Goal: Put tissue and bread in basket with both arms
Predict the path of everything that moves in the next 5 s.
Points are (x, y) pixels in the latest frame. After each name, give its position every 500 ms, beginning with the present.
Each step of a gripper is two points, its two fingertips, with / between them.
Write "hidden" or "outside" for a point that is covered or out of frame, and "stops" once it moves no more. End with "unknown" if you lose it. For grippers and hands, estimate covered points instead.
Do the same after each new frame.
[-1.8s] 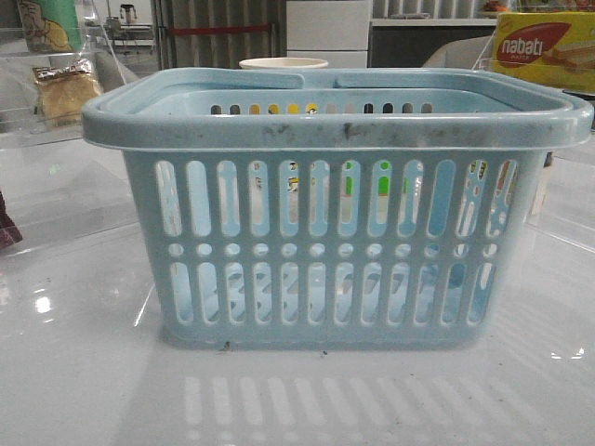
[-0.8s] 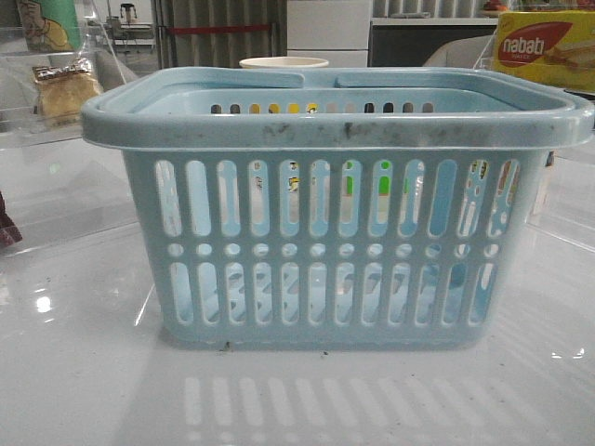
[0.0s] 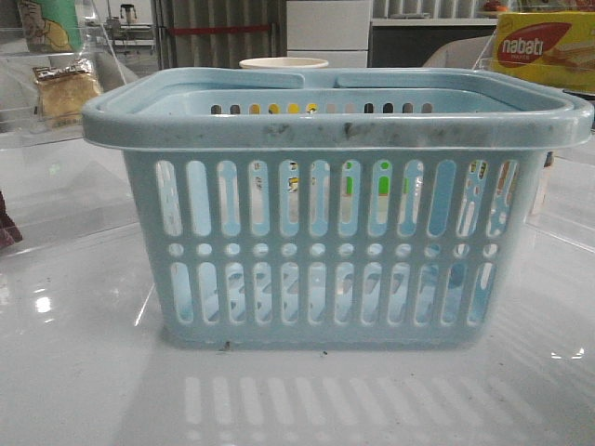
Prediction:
black tissue pack: hidden hidden hidden hidden hidden hidden hidden hidden (382, 40) (365, 204) (440, 292)
right gripper: outside outside outside outside outside outside outside outside (360, 20)/(415, 25) (338, 169)/(387, 173) outside

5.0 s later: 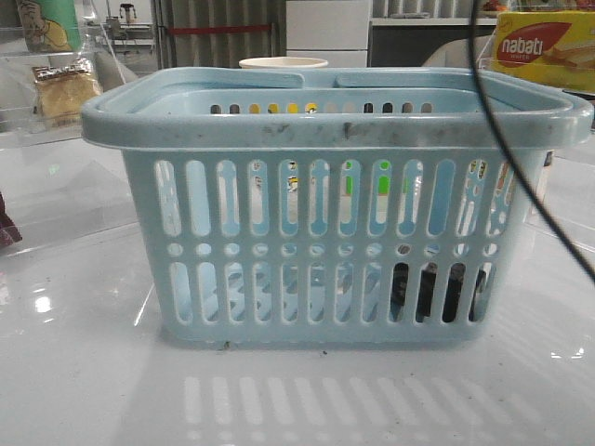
bread in clear wrapper: (67, 92) (67, 92) (67, 92) (67, 92) (67, 92) (67, 91) (114, 83) (193, 72) (273, 60) (275, 132) (259, 226)
left gripper: outside outside outside (44, 71)/(22, 58) (65, 88)/(32, 79) (75, 103)/(51, 94) (116, 95)/(104, 85) (190, 80)/(179, 69) (263, 64)/(255, 53) outside outside

